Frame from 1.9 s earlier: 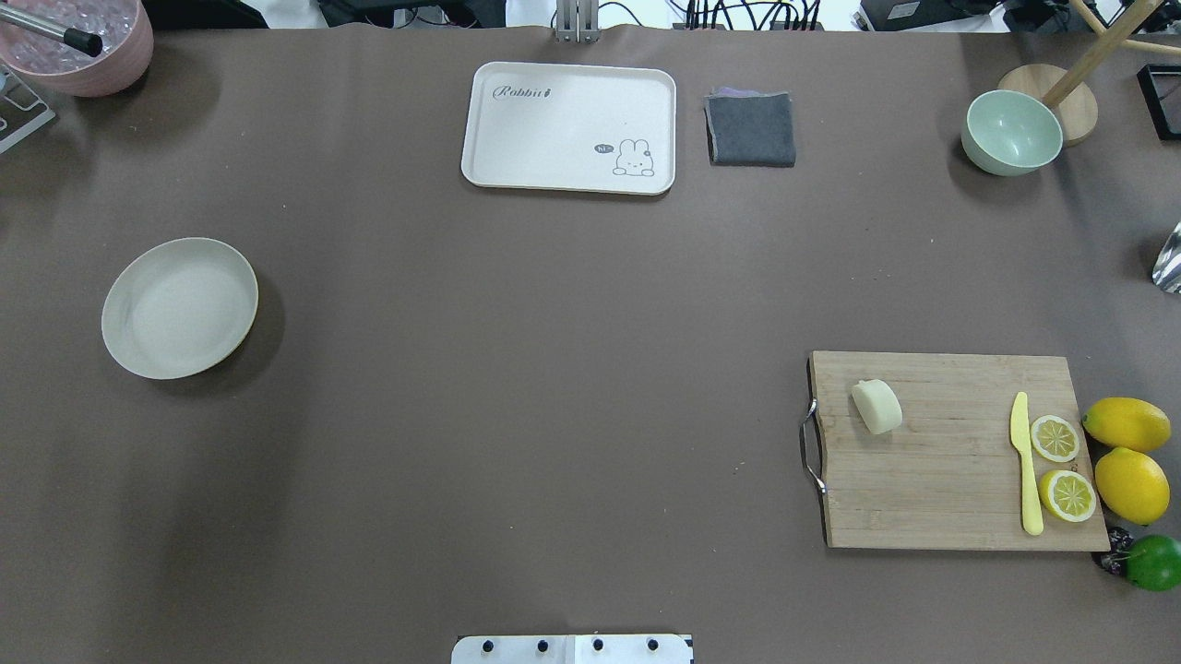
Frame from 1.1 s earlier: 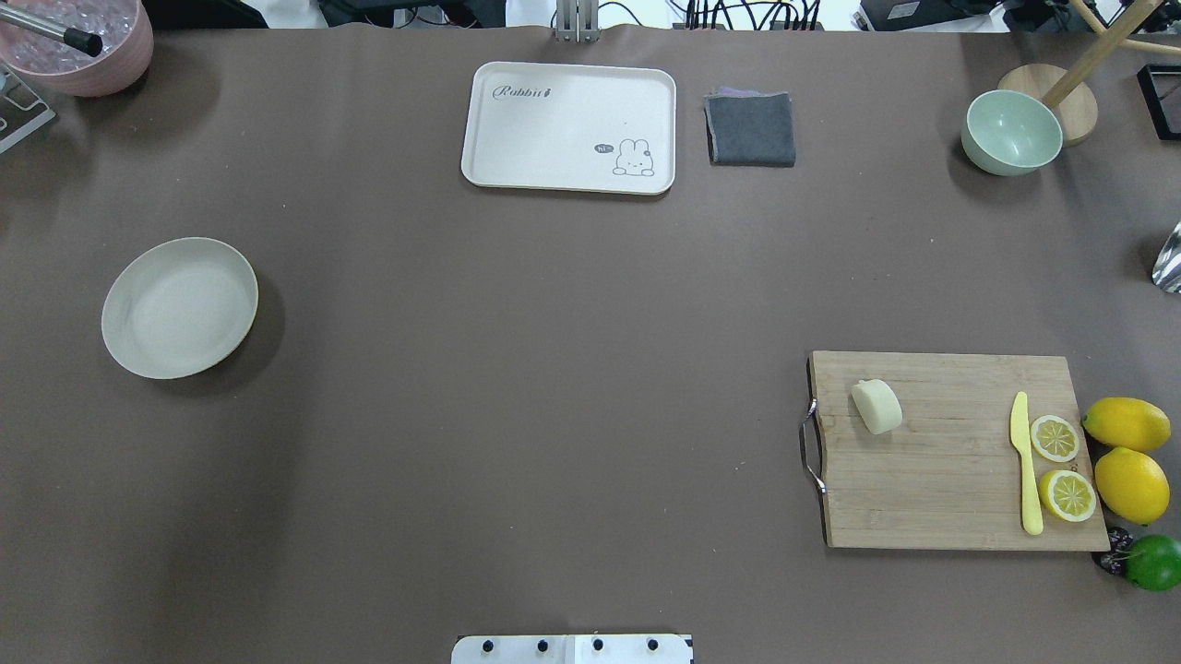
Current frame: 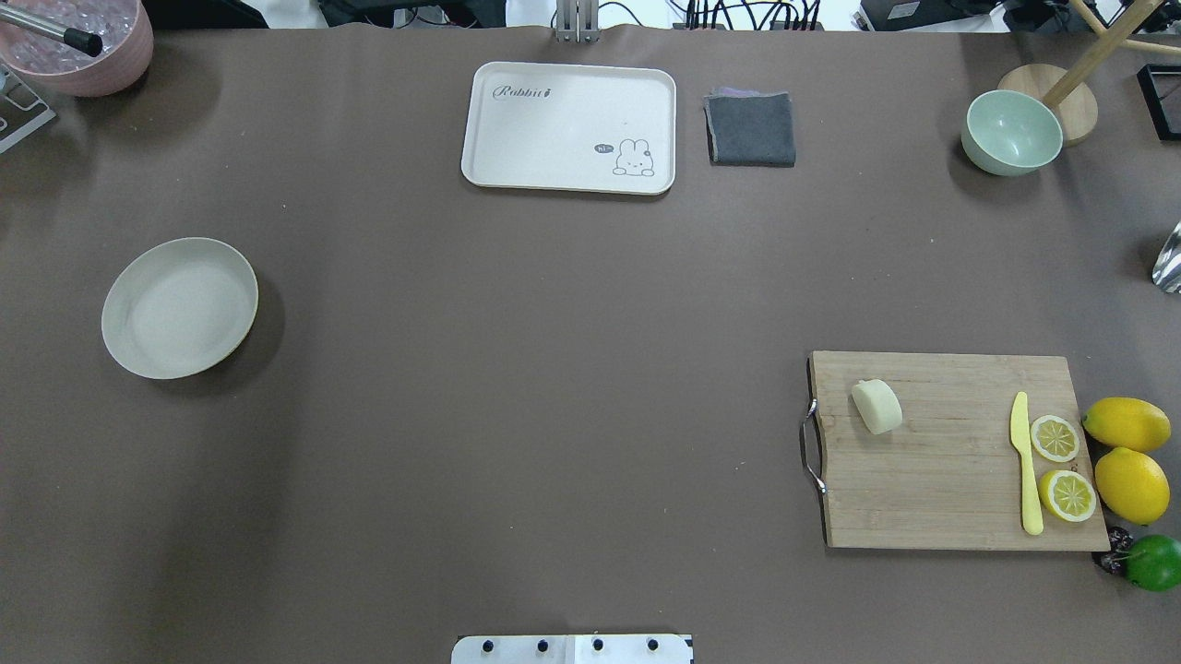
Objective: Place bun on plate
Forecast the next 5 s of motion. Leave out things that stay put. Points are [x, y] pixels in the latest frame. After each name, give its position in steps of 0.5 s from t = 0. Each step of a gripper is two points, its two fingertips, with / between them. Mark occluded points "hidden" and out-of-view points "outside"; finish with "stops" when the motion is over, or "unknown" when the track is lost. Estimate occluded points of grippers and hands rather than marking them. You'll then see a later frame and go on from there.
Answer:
round cream plate: [179, 308] [179, 308] [179, 308] [179, 308] [179, 308] [179, 308] [186, 309] [215, 308] [395, 295] [539, 313] [583, 336]
robot's left gripper: outside outside outside outside/[51, 276] [50, 289]/[111, 288] [81, 300]/[136, 301] [105, 307]/[139, 308] [149, 290]/[151, 290] [320, 279]/[322, 278] [477, 336]/[479, 335] [509, 356]/[511, 356]
robot's right gripper: outside outside outside outside outside outside outside outside [1149, 275]/outside [1021, 269]/[1083, 266] [913, 315]/[975, 307]

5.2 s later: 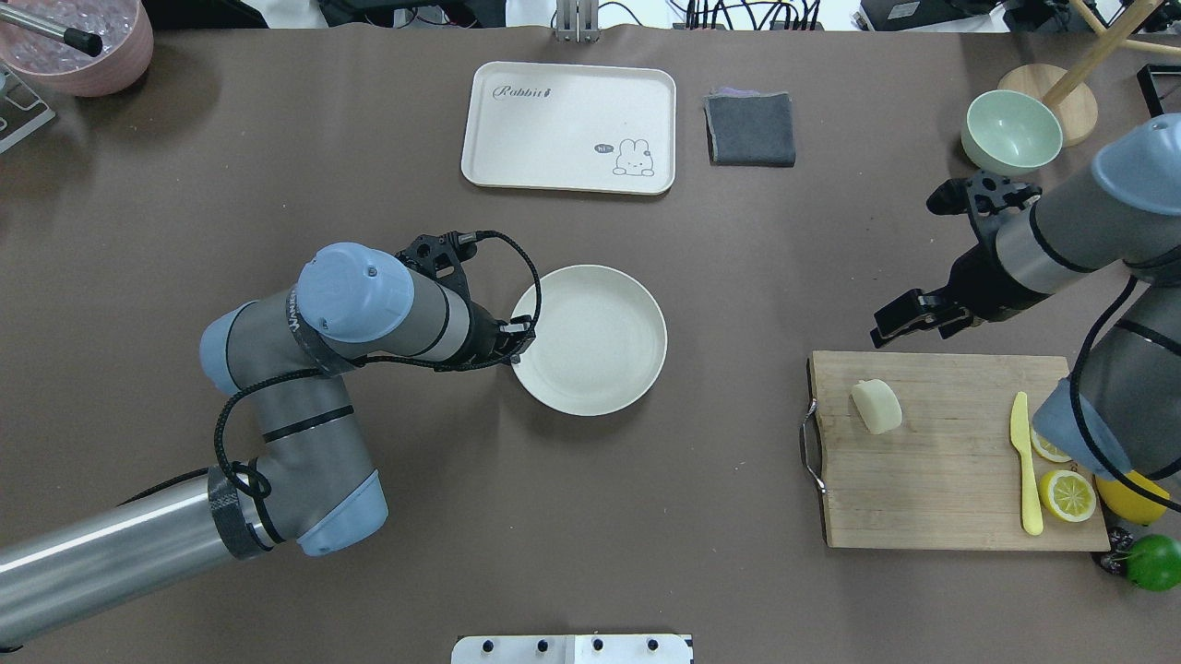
small white bun: [877, 406] [877, 406] [872, 404] [817, 379] [752, 355] [630, 333] [594, 336] [583, 345] [576, 352] stops
robot's left gripper: [512, 357]/[514, 357] [511, 358]/[515, 357] [480, 364]/[539, 345] [478, 362]/[539, 343] [436, 334]/[496, 313] [315, 300]/[376, 285] [295, 295]/[356, 282] [298, 294]/[359, 281] [296, 291]/[357, 278] [194, 248]/[258, 242] outside
robot's right gripper: [874, 342]/[936, 333] [836, 393]/[899, 381] [849, 411]/[895, 400] [865, 400]/[872, 398] [745, 352]/[751, 352] [609, 330]/[616, 330] [586, 342]/[602, 341] [570, 347]/[618, 347] [569, 327]/[636, 329] [765, 264]/[833, 262] [1024, 273]/[1085, 252]

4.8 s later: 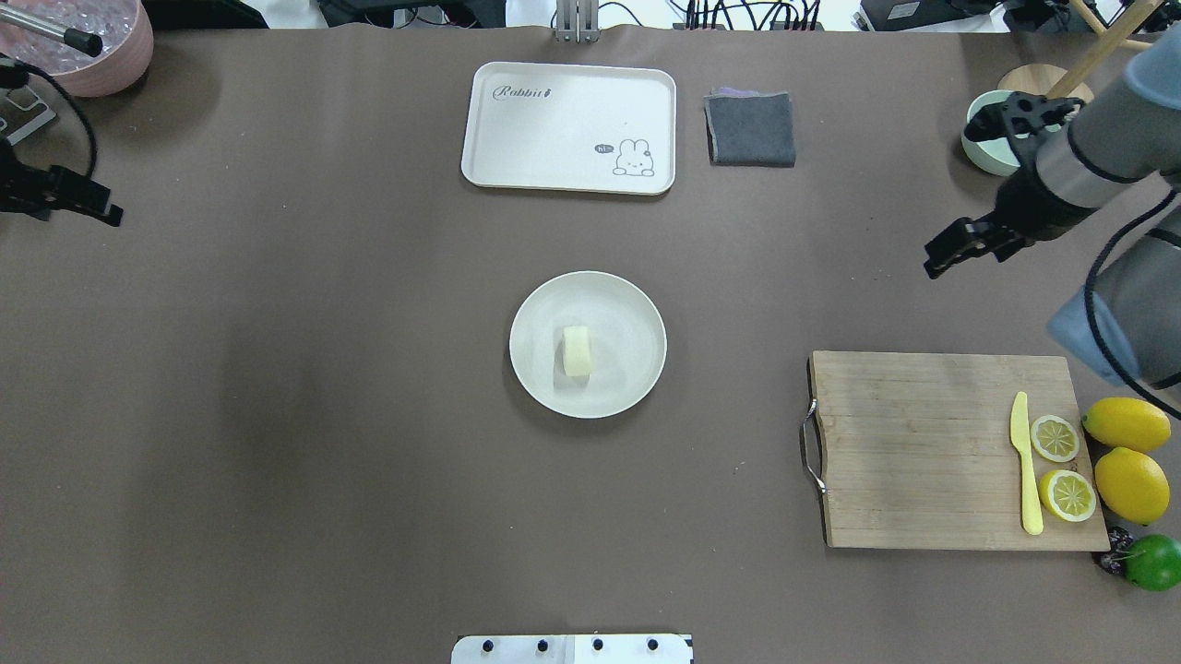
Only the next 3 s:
robot's left gripper: [44, 212]/[110, 219] outside outside stops
robot's right gripper: [937, 271]/[1000, 255] [1160, 282]/outside outside outside outside outside outside

